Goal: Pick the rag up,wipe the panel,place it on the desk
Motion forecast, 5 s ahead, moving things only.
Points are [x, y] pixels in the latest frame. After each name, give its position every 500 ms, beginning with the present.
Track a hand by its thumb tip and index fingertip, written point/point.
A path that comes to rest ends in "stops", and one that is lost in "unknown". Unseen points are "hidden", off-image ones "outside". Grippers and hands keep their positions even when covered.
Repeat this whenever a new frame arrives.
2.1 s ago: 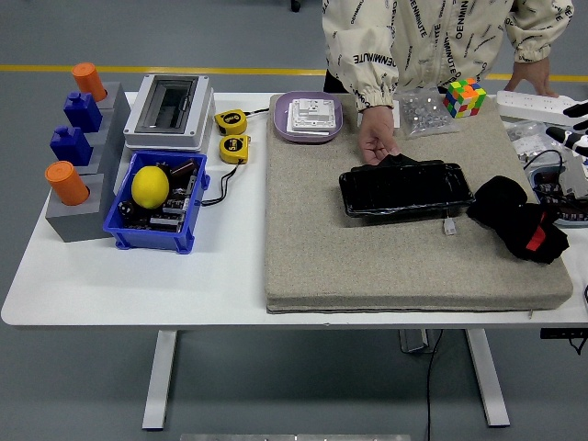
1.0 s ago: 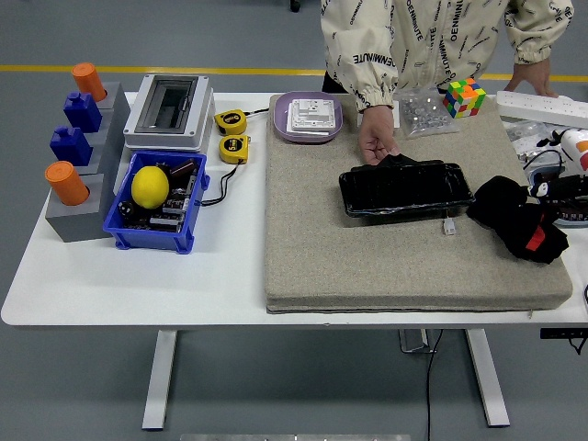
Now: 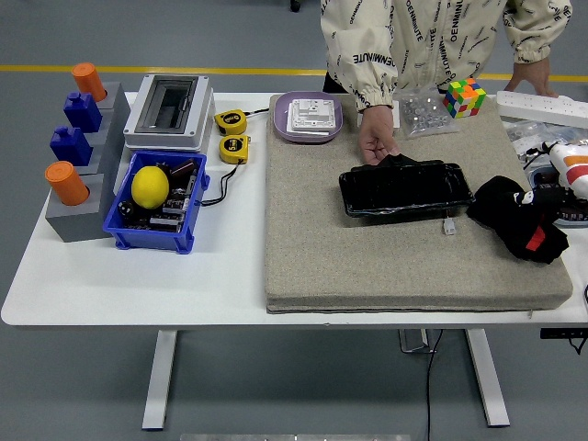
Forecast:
white and black robot hand: [512, 198]/[526, 152] [508, 209]/[524, 164] [511, 213]/[527, 170] [505, 219]/[522, 178] [496, 223]/[516, 185] [492, 226]/[515, 189] [491, 226]/[515, 191] [490, 223]/[515, 191] [490, 219]/[516, 192] [494, 219]/[518, 192] [499, 219]/[521, 193]

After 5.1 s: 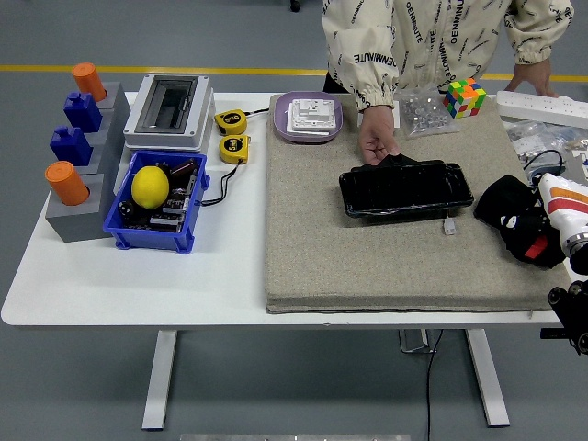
black rag with red tag: [521, 220] [530, 216] [533, 193] [505, 176] [479, 179] [455, 176] [413, 177] [382, 181] [369, 185] [385, 185] [418, 180]
white and black robot hand: [500, 219]/[522, 193] [508, 214]/[531, 188] [511, 192]/[533, 166] [482, 176]/[503, 150] [455, 180]/[475, 153] [431, 179]/[449, 152] [390, 180]/[406, 153] [358, 185]/[372, 157] [346, 191]/[358, 162] [361, 190]/[373, 162] [394, 185]/[407, 156]

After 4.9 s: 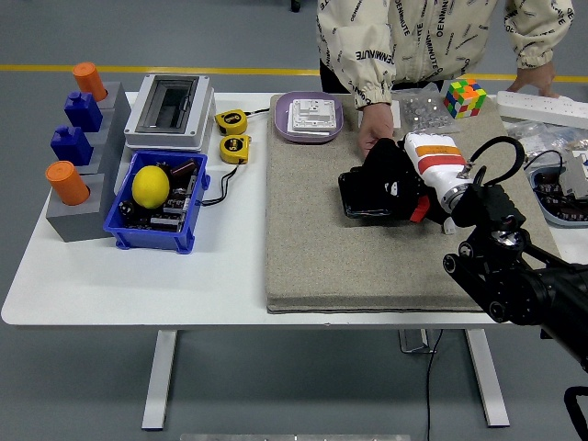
black rag with red tag: [407, 181] [463, 178] [504, 179] [488, 181] [455, 181] [410, 183] [362, 187] [357, 188] [393, 186] [456, 179] [503, 180]
white and black robot hand: [383, 186]/[396, 157] [438, 182]/[453, 153] [480, 184]/[495, 154] [462, 185]/[478, 156] [428, 186]/[444, 157] [385, 189]/[398, 160] [338, 193]/[347, 164] [332, 195]/[341, 165] [369, 191]/[379, 162] [431, 183]/[446, 155] [478, 184]/[496, 155]

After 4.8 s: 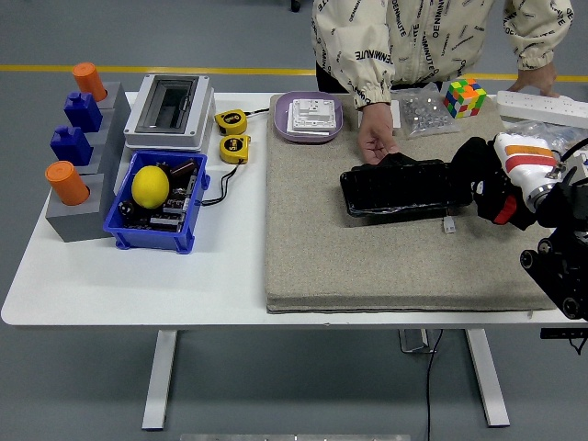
black rag with red tag: [494, 181] [515, 179] [498, 180] [466, 183] [413, 185] [363, 194] [361, 195] [406, 189] [479, 180] [531, 183] [532, 191]
white and black robot hand: [469, 185]/[486, 156] [492, 182]/[510, 153] [473, 183]/[492, 155] [439, 187]/[457, 158] [387, 191]/[400, 162] [339, 202]/[346, 171] [338, 204]/[345, 173] [381, 197]/[392, 166] [452, 185]/[466, 155] [506, 186]/[526, 158] [507, 192]/[527, 165]

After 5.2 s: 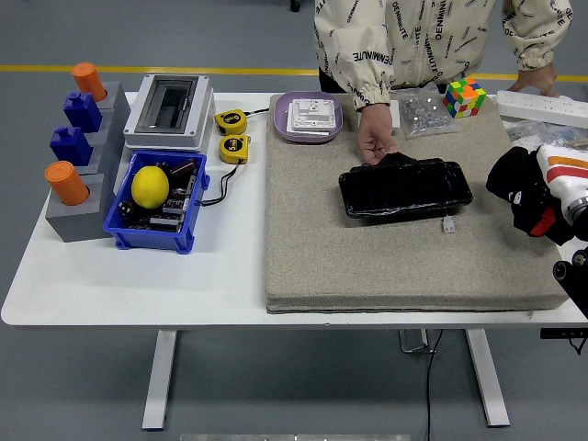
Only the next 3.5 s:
black rag with red tag: [532, 194] [525, 211] [517, 214] stops
white and black robot hand: [507, 195]/[528, 168] [503, 210]/[522, 180] [493, 209]/[514, 176] [494, 202]/[511, 172] [498, 192]/[515, 161] [499, 187]/[516, 154] [498, 182]/[516, 149] [497, 179]/[515, 146]

